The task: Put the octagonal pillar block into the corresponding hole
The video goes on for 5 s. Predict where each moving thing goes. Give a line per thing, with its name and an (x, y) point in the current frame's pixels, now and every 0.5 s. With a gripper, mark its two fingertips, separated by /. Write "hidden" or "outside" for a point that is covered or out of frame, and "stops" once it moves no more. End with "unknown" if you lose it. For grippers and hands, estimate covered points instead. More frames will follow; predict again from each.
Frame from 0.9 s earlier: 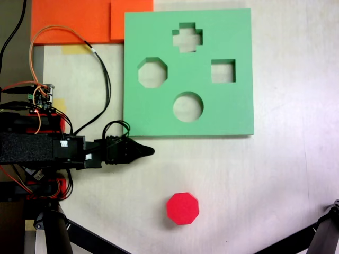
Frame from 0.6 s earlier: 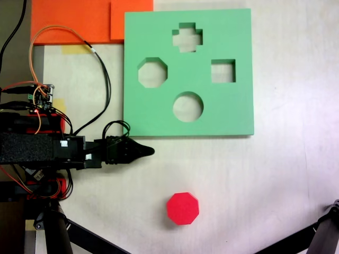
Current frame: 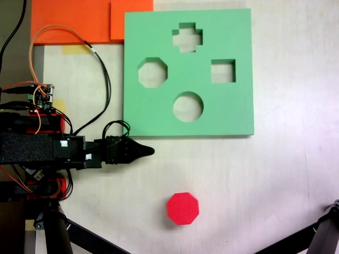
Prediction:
red octagonal pillar block: (183, 208) (183, 208) (183, 208) (183, 208) (183, 208) (183, 208) (183, 208) (182, 208) (180, 198) (175, 152) (158, 110)
gripper: (155, 152)/(139, 151) (138, 200)/(137, 178) (131, 200)/(129, 175) (157, 222)/(151, 180) (178, 234)/(169, 186) (187, 235)/(178, 190) (183, 227)/(177, 194) (180, 228)/(176, 195) (178, 214)/(174, 182) (176, 157)/(168, 126) (160, 105)/(151, 77)

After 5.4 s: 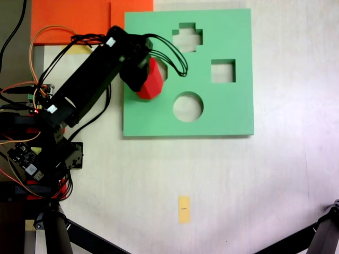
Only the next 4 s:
red octagonal pillar block: (145, 77) (150, 65) (150, 66) (150, 67) stops
gripper: (153, 95)/(144, 67) (159, 82)/(149, 54) (163, 81)/(150, 56) (165, 81)/(149, 55) (171, 88)/(147, 49) (171, 81)/(137, 41) (183, 127)/(161, 111) (163, 155)/(150, 150) (155, 153)/(139, 152)

